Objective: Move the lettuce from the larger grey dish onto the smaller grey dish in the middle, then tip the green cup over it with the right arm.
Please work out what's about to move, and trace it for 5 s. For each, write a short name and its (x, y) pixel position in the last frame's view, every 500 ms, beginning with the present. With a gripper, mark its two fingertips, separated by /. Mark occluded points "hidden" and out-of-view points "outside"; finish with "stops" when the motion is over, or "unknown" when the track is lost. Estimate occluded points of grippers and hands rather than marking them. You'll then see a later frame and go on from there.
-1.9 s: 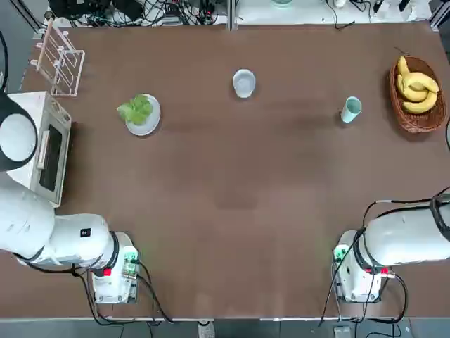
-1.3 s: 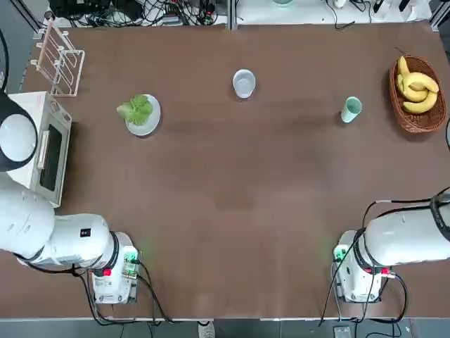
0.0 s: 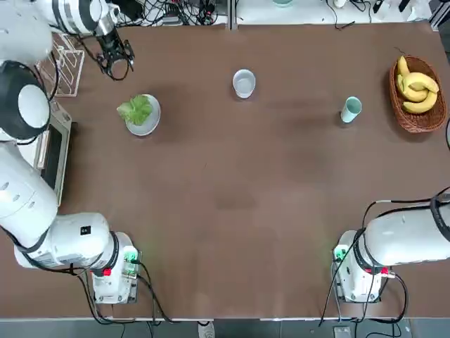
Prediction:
green lettuce leaf: (136, 110) (136, 110) (136, 110) (136, 110) (159, 100) (187, 87) (214, 73) (231, 71) (238, 73) (242, 75) (242, 76)
left gripper: (112, 77)/(133, 70) (116, 99)/(134, 92) (122, 109)/(137, 102) (128, 109)/(134, 106) (151, 98)/(155, 96) (178, 83)/(183, 82) (206, 69)/(210, 68) (223, 67)/(227, 65) (229, 71)/(233, 68) (233, 72)/(238, 66) (224, 63)/(236, 47)
right gripper: (375, 12)/(401, 11) (379, 16)/(403, 12) (381, 25)/(392, 17) (383, 43)/(389, 30) (380, 63)/(384, 46) (377, 83)/(378, 64) (373, 104)/(371, 82) (369, 109)/(366, 89) (364, 112)/(362, 91) (360, 114)/(359, 93) (358, 116)/(356, 95)

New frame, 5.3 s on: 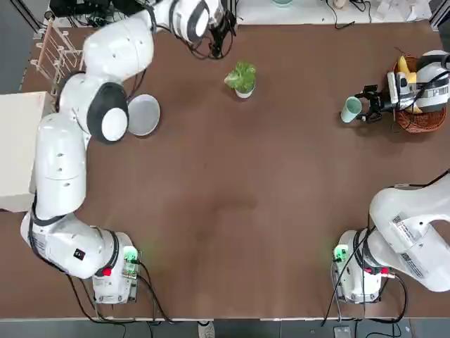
green cup: (351, 109) (350, 109) (348, 108) (346, 103) (336, 88) (327, 74) (316, 62) (296, 62) (277, 63) (263, 65) (257, 71)
left gripper: (219, 58)/(235, 35) (184, 32)/(191, 33) outside outside outside outside outside outside outside outside outside
right gripper: (356, 118)/(354, 96) (354, 118)/(352, 96) (351, 118)/(349, 97) (345, 112)/(345, 94) (336, 97)/(336, 80) (327, 82)/(327, 66) (315, 70)/(316, 54) (295, 69)/(296, 55) (275, 69)/(276, 56) (260, 71)/(262, 59) (253, 75)/(257, 64)

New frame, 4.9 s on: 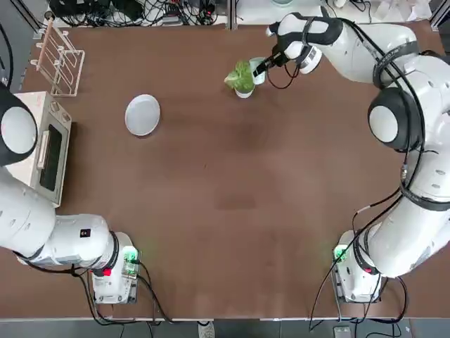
green cup: (258, 70) (255, 74) (253, 75) (252, 75) (250, 76) (249, 77) (249, 77) (249, 79) (248, 80) stops
right gripper: (254, 75)/(257, 63) (250, 76)/(255, 67) (249, 76)/(255, 68) (248, 75)/(254, 69) (246, 75)/(254, 71) (244, 75)/(254, 74) (243, 75)/(254, 75) (243, 76)/(254, 76) (243, 78)/(254, 79) (242, 80)/(254, 83) (241, 79)/(254, 85)

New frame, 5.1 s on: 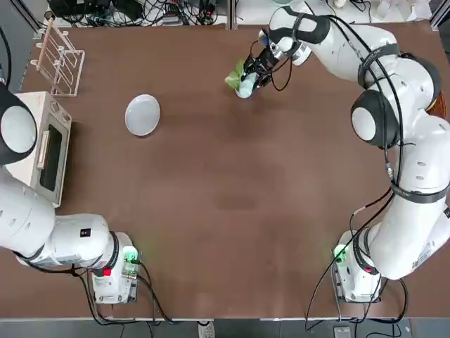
green cup: (247, 84) (247, 82) (247, 79) (250, 78) (260, 73) (274, 68) (290, 72) (307, 79) (321, 89) (337, 96) (347, 102)
right gripper: (241, 78)/(254, 85) (241, 76)/(254, 86) (240, 72)/(252, 85) (245, 73)/(256, 80) (258, 74)/(264, 68) (274, 73)/(276, 61) (291, 81)/(290, 65) (309, 88)/(307, 71) (322, 98)/(320, 80) (337, 106)/(337, 87) (346, 112)/(346, 94)

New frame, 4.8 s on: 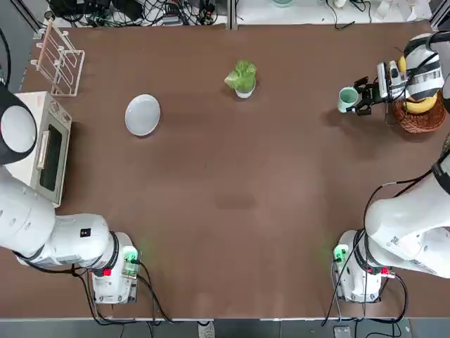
right gripper: (347, 110)/(347, 91) (345, 116)/(345, 98) (347, 118)/(345, 97) (350, 119)/(348, 96) (359, 108)/(358, 86) (356, 73)/(361, 56) (341, 45)/(346, 33) (343, 28)/(356, 24) (349, 17)/(368, 19) outside outside

